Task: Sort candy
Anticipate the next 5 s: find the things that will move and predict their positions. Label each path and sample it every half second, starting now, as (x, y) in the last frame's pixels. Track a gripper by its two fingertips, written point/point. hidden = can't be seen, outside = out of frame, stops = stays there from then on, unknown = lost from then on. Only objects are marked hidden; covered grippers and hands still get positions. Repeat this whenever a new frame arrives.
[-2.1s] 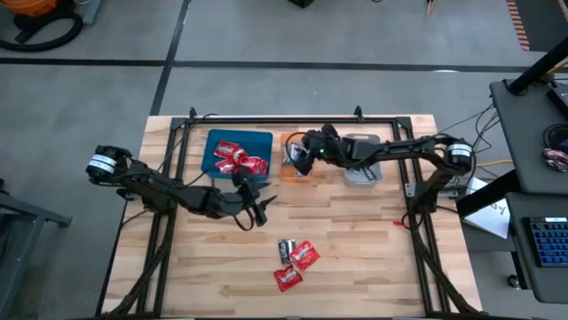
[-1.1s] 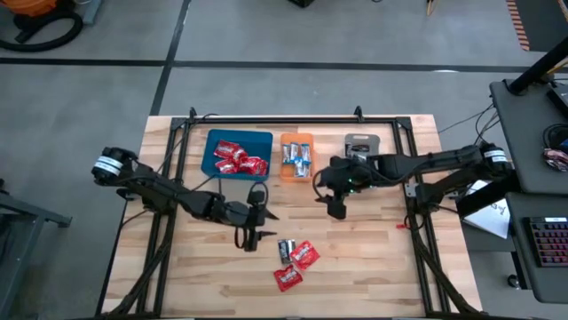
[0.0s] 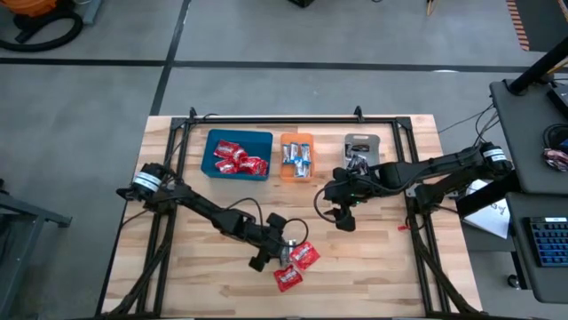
dark brown candy bar: (284, 253) (278, 251) (277, 218) (281, 213) (288, 214) (290, 208) (295, 197) hidden (359, 165) hidden (359, 165)
robot's left gripper: (285, 243)/(279, 255) (278, 244)/(278, 245) (275, 212)/(275, 213) (280, 208)/(280, 208) (286, 208)/(287, 209) (287, 205)/(288, 210) (278, 202)/(279, 213) (276, 202)/(277, 212) (276, 202)/(277, 212) (268, 205)/(270, 214) (256, 204)/(257, 214)
robot's right gripper: (325, 213)/(324, 200) (322, 215)/(320, 202) (308, 217)/(305, 204) (289, 217)/(287, 203) (284, 221)/(282, 212) (284, 215)/(284, 214) (304, 172)/(304, 170) (360, 141)/(361, 140) (354, 144)/(361, 140) (331, 188)/(333, 182) (330, 224)/(329, 216)

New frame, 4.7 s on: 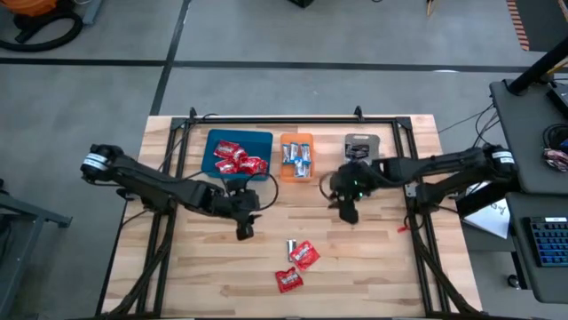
robot's left gripper: (259, 205)/(260, 215) (255, 203)/(256, 212) (255, 202)/(256, 212) (250, 201)/(251, 211) (250, 196)/(251, 206) (249, 213)/(248, 223) (252, 226)/(251, 236) (257, 229)/(256, 239) stops
robot's right gripper: (329, 205)/(329, 199) (331, 233)/(331, 223) (325, 261)/(323, 247) (304, 263)/(303, 249) (296, 258)/(297, 248) (296, 253)/(296, 253) (299, 247)/(299, 247) (310, 259)/(310, 259) (307, 268)/(309, 257) (306, 266)/(308, 246) (307, 259)/(310, 240)

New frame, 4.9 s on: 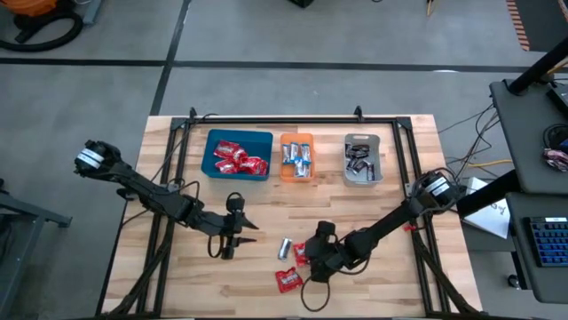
red candy packet: (305, 253) (304, 253) (302, 250) (292, 232) (269, 177) (258, 150) (253, 151) (259, 155) stops
robot's left gripper: (258, 230)/(256, 240) (258, 230)/(257, 240) (256, 224)/(255, 234) (239, 211)/(238, 221) (230, 193)/(231, 203) (231, 194)/(233, 204) (232, 193)/(234, 203) (233, 194)/(235, 203) (247, 203)/(249, 213) (258, 221)/(260, 230) (273, 239)/(277, 247)
robot's right gripper: (307, 260)/(310, 241) (306, 258)/(309, 244) (307, 252)/(307, 250) (298, 233)/(298, 232) (270, 174)/(271, 173) (262, 152)/(263, 151) (255, 149)/(256, 148) (254, 157)/(258, 148) (273, 186)/(275, 176) (310, 225)/(312, 216) (330, 240)/(331, 230)

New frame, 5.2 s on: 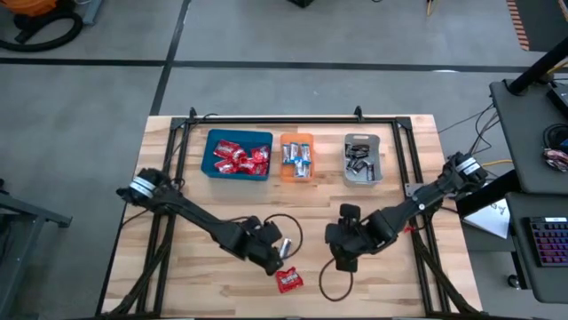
silver and brown candy bar: (285, 249) hidden hidden hidden hidden hidden (299, 244) (302, 244) (302, 244) hidden hidden
robot's left gripper: (272, 240)/(277, 248) (278, 237)/(285, 249) (279, 238)/(288, 252) (282, 241)/(287, 251) (282, 246)/(283, 247) (298, 255)/(298, 255) (299, 243)/(299, 244) (303, 243)/(303, 243) (303, 243)/(303, 244) (299, 237)/(301, 246) (290, 237)/(292, 250)
robot's right gripper: (334, 244)/(335, 234) (340, 249)/(341, 238) (341, 250)/(341, 240) (340, 249)/(340, 238) (339, 249)/(339, 239) (323, 260)/(323, 249) (304, 252)/(306, 241) (304, 247)/(307, 236) (305, 245)/(305, 244) (312, 228)/(313, 228) (358, 156)/(358, 156)

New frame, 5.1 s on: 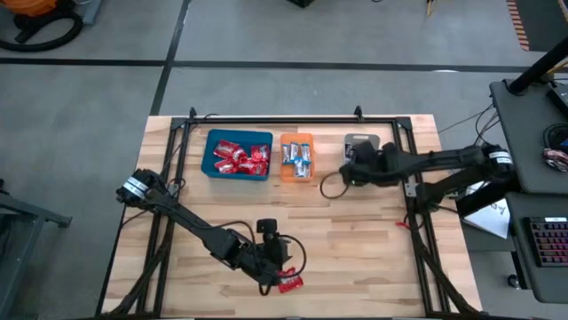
red candy packet: (288, 280) (288, 280) (288, 280) (288, 280) (288, 280) (289, 279) (291, 278) (280, 249) (267, 214) (253, 180) (238, 154)
robot's left gripper: (290, 241)/(292, 253) (283, 256)/(283, 268) (276, 269)/(275, 281) (284, 262)/(284, 279) (288, 263)/(288, 283) (291, 266)/(291, 284) (292, 266)/(292, 283) (292, 270)/(292, 277) (285, 253)/(285, 258) (254, 179)/(256, 184) (232, 148)/(235, 151)
robot's right gripper: (360, 155)/(360, 155) (358, 158)/(365, 155) (347, 171)/(355, 166) (342, 180)/(348, 174) (342, 180)/(349, 174) (342, 180)/(349, 174) (342, 180)/(348, 174) (342, 180)/(348, 174) (342, 180)/(348, 174) (341, 180)/(348, 174) (340, 174)/(347, 167)

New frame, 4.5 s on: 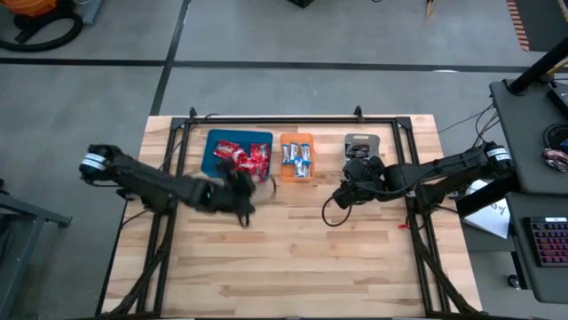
red candy packet: (253, 180) (238, 154) (241, 145) stops
robot's left gripper: (254, 179)/(256, 184) (232, 148)/(235, 151) (238, 145)/(244, 153) (236, 168)/(237, 179) (221, 169)/(222, 180) (224, 179)/(222, 190) (224, 165)/(227, 174) stops
robot's right gripper: (341, 180)/(348, 174) (340, 174)/(347, 167) (334, 172)/(339, 164) (336, 185)/(339, 175) (355, 185)/(357, 175) (361, 187)/(362, 177) (359, 188)/(360, 181) stops

